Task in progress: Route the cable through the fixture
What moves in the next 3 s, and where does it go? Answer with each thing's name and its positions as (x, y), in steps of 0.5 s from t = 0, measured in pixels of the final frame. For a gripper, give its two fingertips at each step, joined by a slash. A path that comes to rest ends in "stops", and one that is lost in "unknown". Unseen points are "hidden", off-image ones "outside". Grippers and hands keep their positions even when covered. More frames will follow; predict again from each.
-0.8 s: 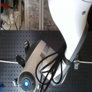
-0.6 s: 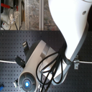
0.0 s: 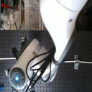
robot's right gripper: (32, 62)/(32, 61) (30, 66)/(30, 65) (28, 66)/(28, 65) (26, 64)/(26, 63) (25, 62)/(25, 61) (22, 62)/(22, 61) (22, 62)/(22, 62)

